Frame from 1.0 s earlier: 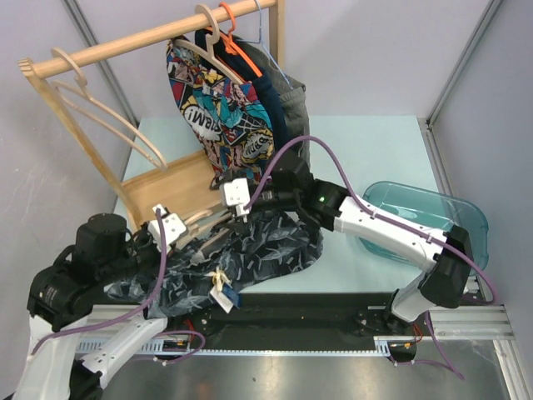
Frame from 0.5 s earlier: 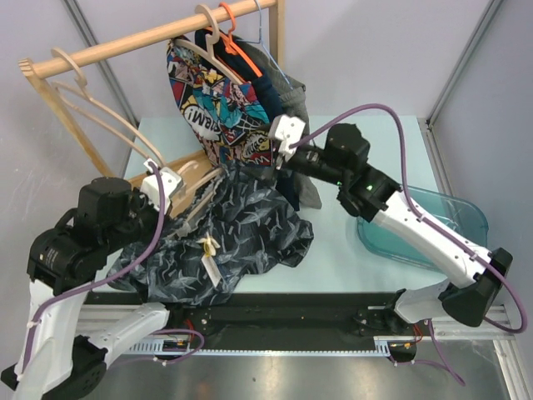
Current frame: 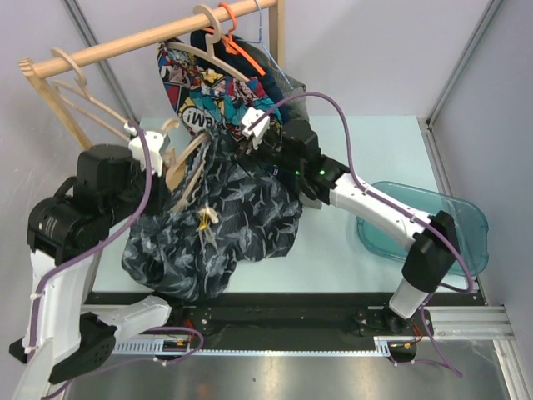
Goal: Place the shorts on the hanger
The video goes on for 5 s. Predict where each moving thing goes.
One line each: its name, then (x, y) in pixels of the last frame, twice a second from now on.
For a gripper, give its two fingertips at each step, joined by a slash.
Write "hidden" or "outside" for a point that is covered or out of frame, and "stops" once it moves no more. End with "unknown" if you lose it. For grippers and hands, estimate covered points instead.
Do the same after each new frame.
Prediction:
dark grey patterned shorts: (213, 217) (213, 204) (194, 206) (194, 197) (182, 160) (179, 155) (180, 158) (181, 160) stops
light wooden hanger: (181, 173) (178, 157) (146, 164) (157, 143) (145, 97) (146, 80) (149, 82) (150, 84) stops
light wooden hanger: (107, 118) (107, 118) (98, 117) (95, 123) (95, 122) (101, 119) (102, 118) (98, 118) (97, 121) stops
robot's left gripper: (169, 191)/(169, 191) (180, 170)/(180, 170) (146, 181)/(146, 181) (167, 163)/(167, 163) (154, 114)/(154, 114) (152, 92)/(152, 92) (157, 96)/(157, 96) (164, 105)/(173, 102) (151, 103)/(181, 95) (128, 98)/(168, 91) (185, 123)/(216, 142)
robot's right gripper: (231, 156)/(245, 135) (216, 140)/(230, 121) (228, 138)/(244, 119) (235, 135)/(257, 111) (250, 131)/(274, 104) (253, 134)/(277, 108) (261, 132)/(287, 106) (263, 136)/(288, 110) (266, 139)/(291, 114) (269, 138)/(295, 113) (304, 141)/(334, 119)

